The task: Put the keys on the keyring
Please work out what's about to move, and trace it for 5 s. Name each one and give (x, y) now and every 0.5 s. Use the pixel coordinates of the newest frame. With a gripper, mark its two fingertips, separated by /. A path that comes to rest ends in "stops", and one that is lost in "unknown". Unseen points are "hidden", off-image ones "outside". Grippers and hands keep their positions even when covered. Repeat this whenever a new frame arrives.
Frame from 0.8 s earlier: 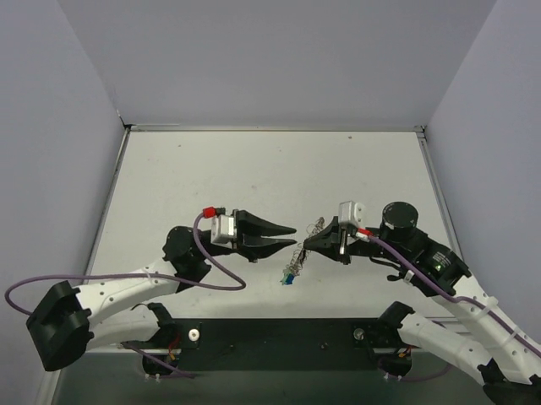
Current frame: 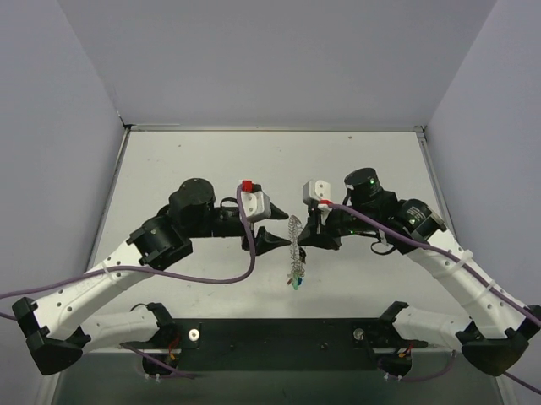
metal keyring disc with tagged keys: (296, 251) (299, 261) (299, 262) (300, 262) (306, 259) (309, 263) (306, 253) (307, 253) (303, 252) (295, 244) (295, 246)
robot's left gripper: (288, 216)/(291, 242) (293, 235)/(294, 249) (296, 236)/(297, 248) (299, 238)/(299, 248) (300, 246)/(300, 247) (298, 252)/(298, 252) (297, 243)/(297, 243) (299, 238)/(299, 238) (301, 236)/(301, 236) (302, 232)/(302, 232) (300, 230)/(300, 230)
robot's right gripper: (296, 238)/(296, 238) (295, 245)/(295, 245) (297, 245)/(297, 245) (299, 244)/(299, 244) (300, 243)/(300, 243) (301, 247)/(302, 229) (307, 255)/(311, 229) (306, 243)/(307, 240) (305, 242)/(306, 239) (303, 245)/(304, 238) (307, 253)/(311, 229)

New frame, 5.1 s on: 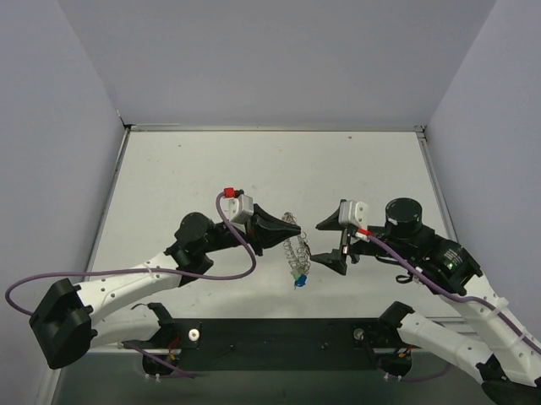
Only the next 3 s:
metal keyring disc with tagged keys: (296, 248) (296, 239) (301, 201) (305, 175) (310, 195) (313, 204) (308, 205)
robot's left gripper: (299, 229)/(299, 229) (297, 218)/(297, 218) (300, 176)/(300, 176) (297, 156)/(297, 156) (297, 204)/(297, 204) (289, 213)/(309, 225) (265, 187)/(291, 199)
robot's right gripper: (308, 252)/(313, 227) (306, 255)/(314, 224) (306, 255)/(318, 222) (308, 253)/(323, 223) (309, 259)/(325, 231) (309, 257)/(326, 231) (304, 248)/(322, 224)

